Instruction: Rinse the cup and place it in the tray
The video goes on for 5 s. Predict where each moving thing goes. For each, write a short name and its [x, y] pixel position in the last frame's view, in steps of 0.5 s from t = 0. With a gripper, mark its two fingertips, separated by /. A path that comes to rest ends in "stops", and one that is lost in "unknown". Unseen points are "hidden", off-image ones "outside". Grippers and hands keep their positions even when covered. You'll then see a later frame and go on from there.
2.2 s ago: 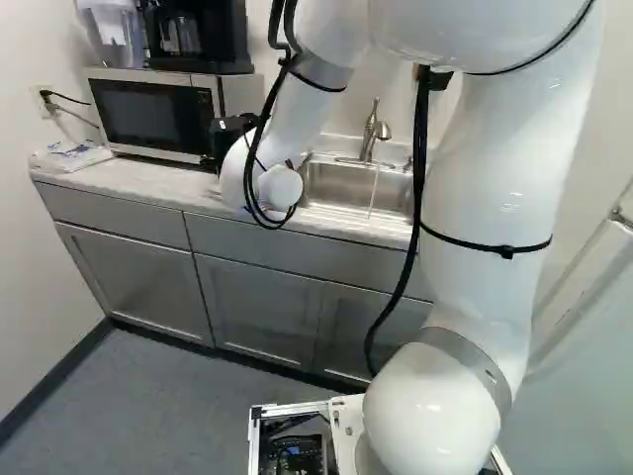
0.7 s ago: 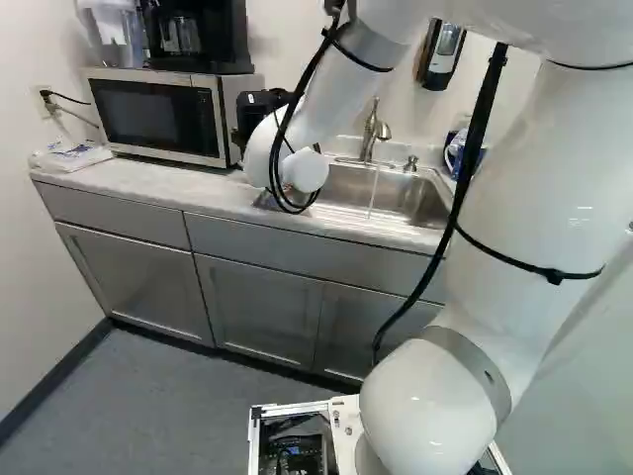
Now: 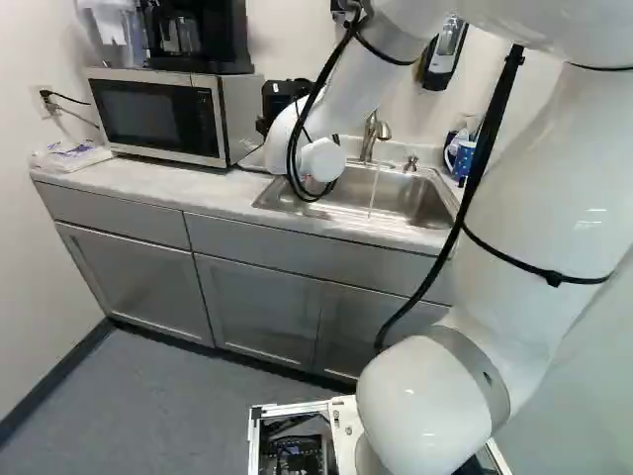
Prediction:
black cup: [278, 122] [294, 121] [310, 125] [324, 136] [337, 151] [347, 161] hidden hidden hidden hidden hidden
robot gripper: [266, 120]/[291, 122] [282, 120]/[307, 122] [298, 124]/[322, 126] [312, 135]/[337, 137] [325, 149]/[350, 151] [337, 161]/[362, 163] [348, 168]/[372, 170] [358, 170]/[382, 172] [362, 172]/[386, 174] stops

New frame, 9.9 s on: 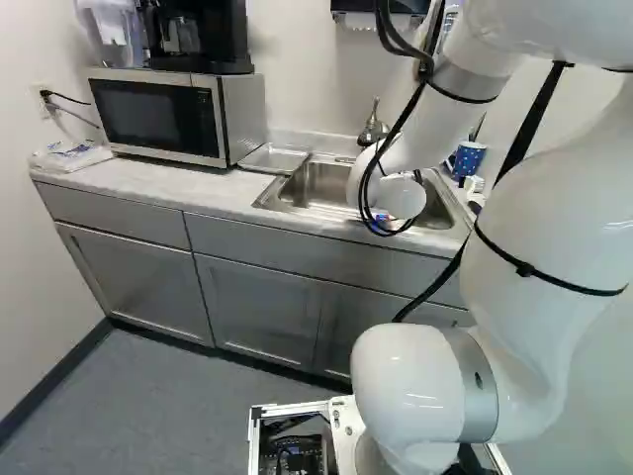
black cup: hidden [358, 168] [346, 155] [342, 147] [335, 137] [326, 127] [325, 126] [325, 125] hidden hidden hidden
robot gripper: [358, 173]/[382, 175] [346, 166]/[370, 168] [334, 153]/[358, 155] [330, 145]/[354, 147] [323, 135]/[347, 137] [314, 125]/[338, 127] [313, 122]/[337, 126] [316, 119]/[336, 130] [319, 116]/[335, 133] [322, 115]/[333, 135] [327, 114]/[330, 137]

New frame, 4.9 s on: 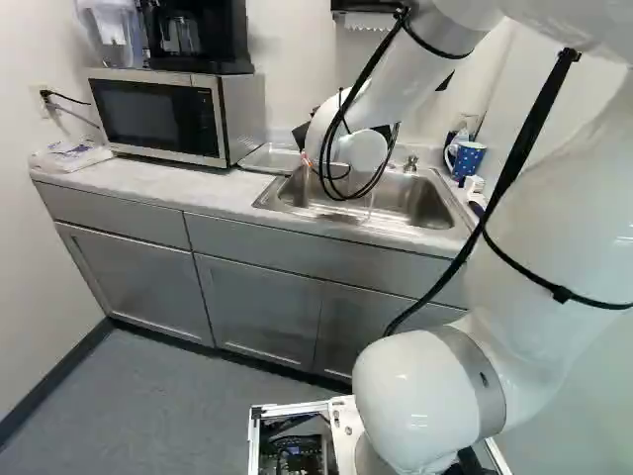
robot gripper: [326, 114]/[330, 137] [331, 114]/[327, 137] [335, 115]/[324, 137] [339, 118]/[322, 135] [339, 119]/[321, 135] [339, 119]/[321, 135] [339, 119]/[322, 135] [336, 117]/[324, 137] [332, 115]/[326, 137] [328, 114]/[329, 137] [323, 115]/[332, 136]

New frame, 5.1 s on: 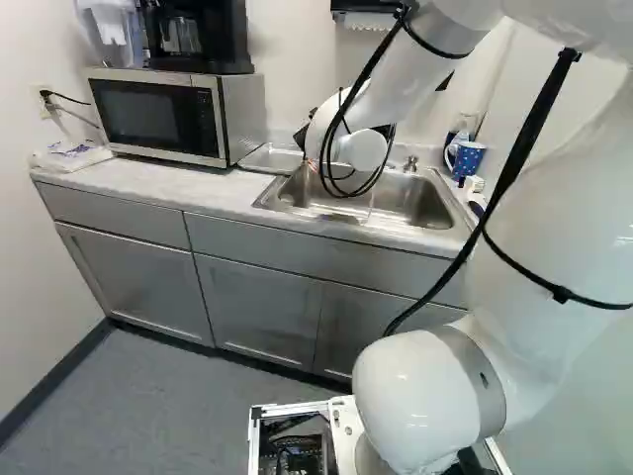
black cup: hidden hidden [325, 125] [325, 125] [322, 126] [315, 125] [300, 122] [288, 120] [283, 129] [282, 134] [282, 140]
robot gripper: [322, 115]/[332, 136] [318, 116]/[335, 134] [316, 118]/[336, 130] [313, 122]/[336, 127] [311, 124]/[334, 125] [303, 123]/[326, 124] [288, 120]/[312, 121] [277, 118]/[300, 119] [272, 127]/[295, 128] [272, 132]/[294, 133] [271, 138]/[294, 139]

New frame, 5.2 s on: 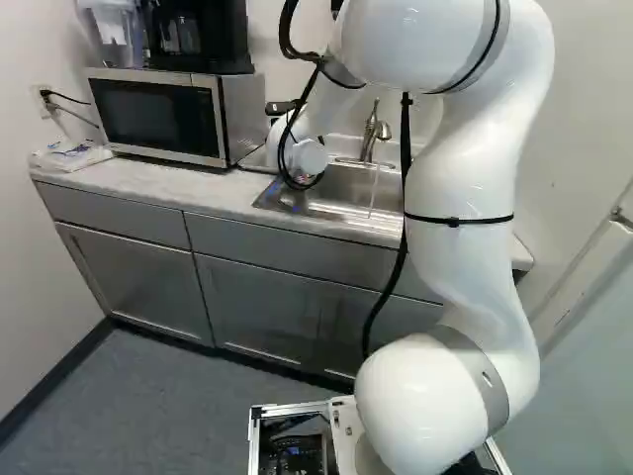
robot gripper: [271, 141]/[294, 142] [271, 142]/[294, 143] [269, 142]/[295, 144] [263, 140]/[302, 143] [262, 131]/[301, 134] [262, 122]/[301, 125] [263, 114]/[301, 117] [264, 106]/[303, 109] [268, 98]/[307, 101] [273, 91]/[312, 94] [277, 86]/[315, 89]

